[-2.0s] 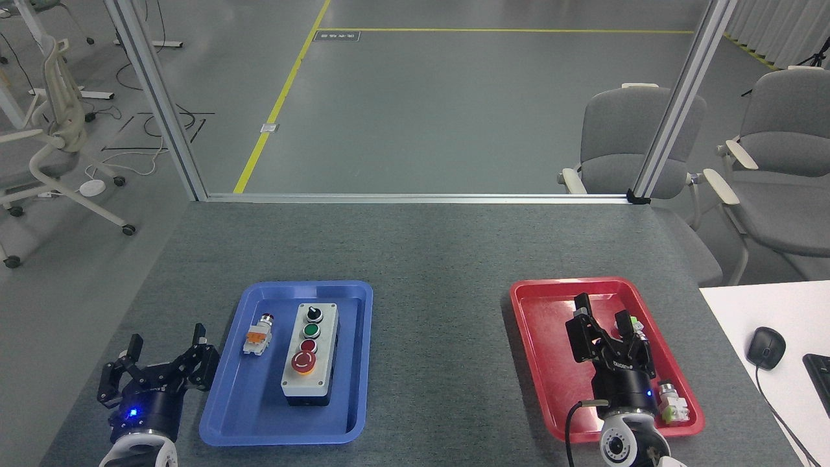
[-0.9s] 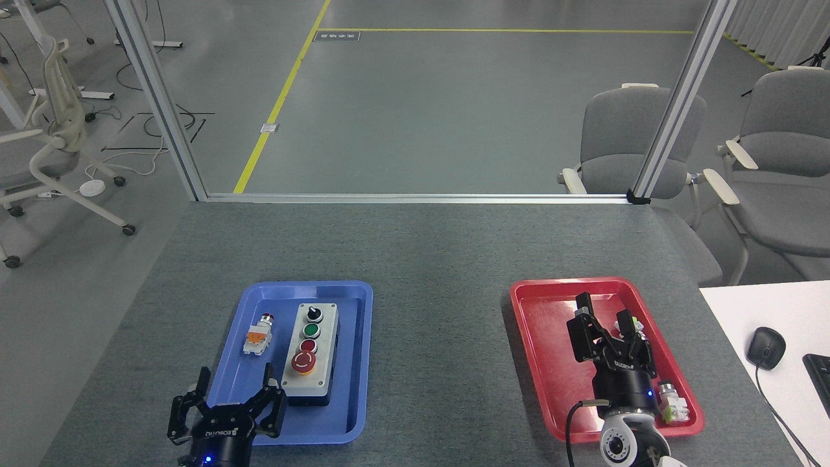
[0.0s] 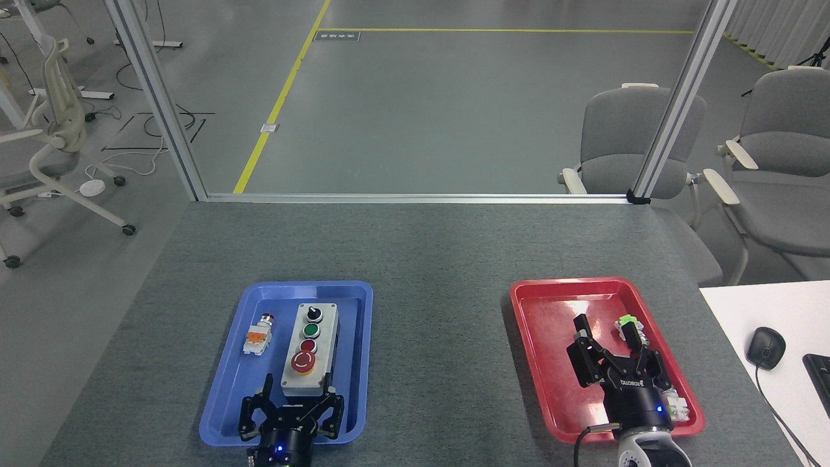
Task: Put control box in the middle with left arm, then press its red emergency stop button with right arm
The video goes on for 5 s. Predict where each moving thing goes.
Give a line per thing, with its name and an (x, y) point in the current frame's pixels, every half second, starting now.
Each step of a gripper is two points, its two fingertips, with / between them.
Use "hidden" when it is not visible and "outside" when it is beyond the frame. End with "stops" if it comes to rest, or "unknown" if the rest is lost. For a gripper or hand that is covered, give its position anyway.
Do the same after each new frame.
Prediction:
grey control box with buttons: (310, 353) (309, 349) (309, 349) (314, 342) (300, 306) (368, 302) (433, 332) (458, 353) (463, 359) stops
robot's left gripper: (268, 376)/(321, 373) (270, 369)/(321, 365) (274, 361)/(322, 358) (310, 347)/(310, 347) (282, 312)/(282, 312) (357, 302)/(357, 302) (429, 338)/(429, 338) (450, 357)/(450, 357) (451, 361)/(458, 365) (434, 361)/(465, 377) (426, 361)/(467, 382)
robot's right gripper: (625, 323)/(581, 317) (628, 340)/(580, 338) (624, 345)/(576, 344) (620, 344)/(571, 344) (621, 335)/(569, 337) (636, 325)/(584, 323) (641, 340)/(589, 335) (640, 340)/(587, 337) (632, 340)/(580, 338) (627, 345)/(575, 343) (628, 349)/(575, 347)

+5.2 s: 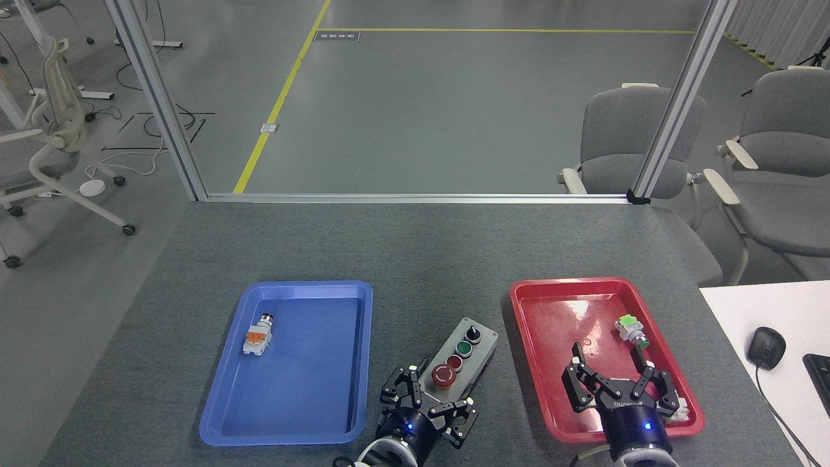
grey control box with buttons: (459, 362) (440, 359) (433, 358) stops
robot's left gripper: (424, 360)/(468, 383) (387, 358)/(430, 381) (319, 351)/(364, 369) (179, 308)/(231, 311) (91, 305)/(148, 296) (85, 304)/(144, 298) (85, 303)/(145, 299) (110, 301)/(167, 299) (136, 309)/(189, 304) (151, 310)/(202, 304) (185, 325)/(234, 316)
robot's right gripper: (629, 348)/(577, 347) (597, 345)/(583, 346) (571, 351)/(571, 351) (526, 339)/(526, 339) (439, 332)/(439, 332) (399, 334)/(399, 334) (394, 354)/(394, 354) (396, 328)/(393, 329) (489, 309)/(443, 312) (593, 325)/(545, 322) (643, 330)/(591, 324)

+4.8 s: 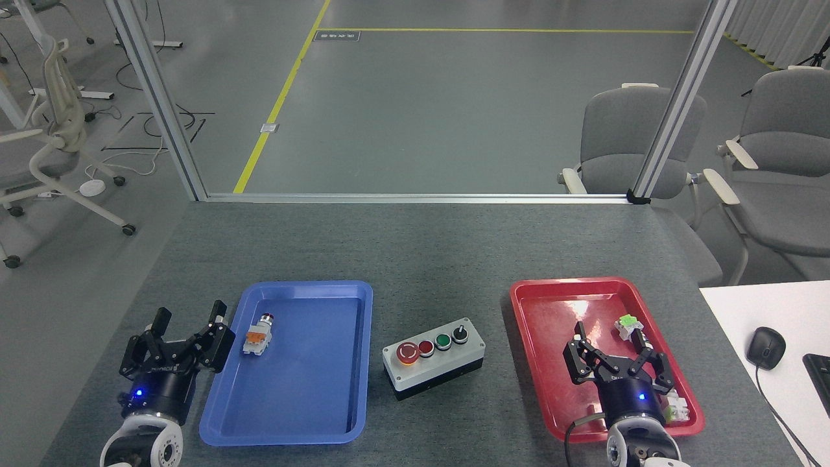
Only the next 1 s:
robot's left gripper: (165, 309)/(216, 302) (217, 339)/(264, 328) (220, 342)/(269, 329)
robot's right gripper: (629, 331)/(579, 326) (646, 334)/(594, 327) (645, 333)/(593, 327)

